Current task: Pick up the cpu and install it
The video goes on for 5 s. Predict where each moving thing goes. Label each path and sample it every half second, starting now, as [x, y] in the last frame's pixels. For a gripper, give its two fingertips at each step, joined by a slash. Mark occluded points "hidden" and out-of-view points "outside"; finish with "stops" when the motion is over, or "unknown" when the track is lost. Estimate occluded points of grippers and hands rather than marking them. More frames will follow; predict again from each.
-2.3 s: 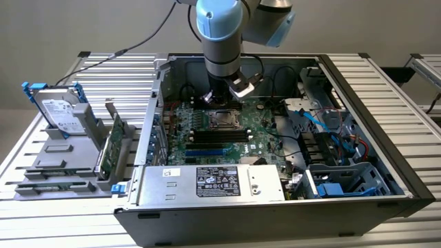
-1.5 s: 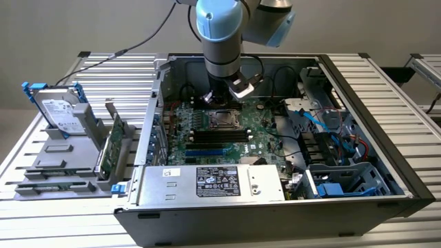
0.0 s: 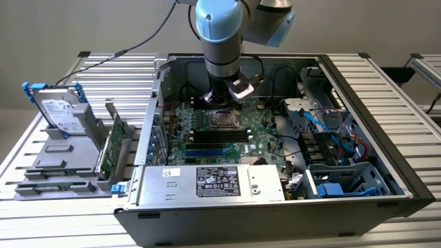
gripper: [227, 106]/[227, 106] [227, 103]/[227, 103] [225, 101]/[226, 101] [224, 99]/[224, 99] [222, 98]/[222, 98] [218, 98]/[218, 98] [214, 98]/[214, 98] [213, 98]/[213, 98] [213, 99]/[213, 99] [213, 100]/[213, 100] [211, 104]/[211, 104]

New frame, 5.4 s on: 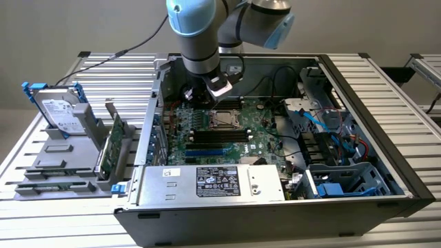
gripper: [211, 105]/[211, 104] [211, 105]/[211, 105] [211, 105]/[211, 105] [212, 105]/[212, 104] [213, 105]/[213, 104] [213, 105]/[214, 105] [214, 106]/[214, 106] [215, 106]/[215, 106] [216, 107]/[216, 107] [218, 108]/[218, 108] [220, 108]/[220, 108]

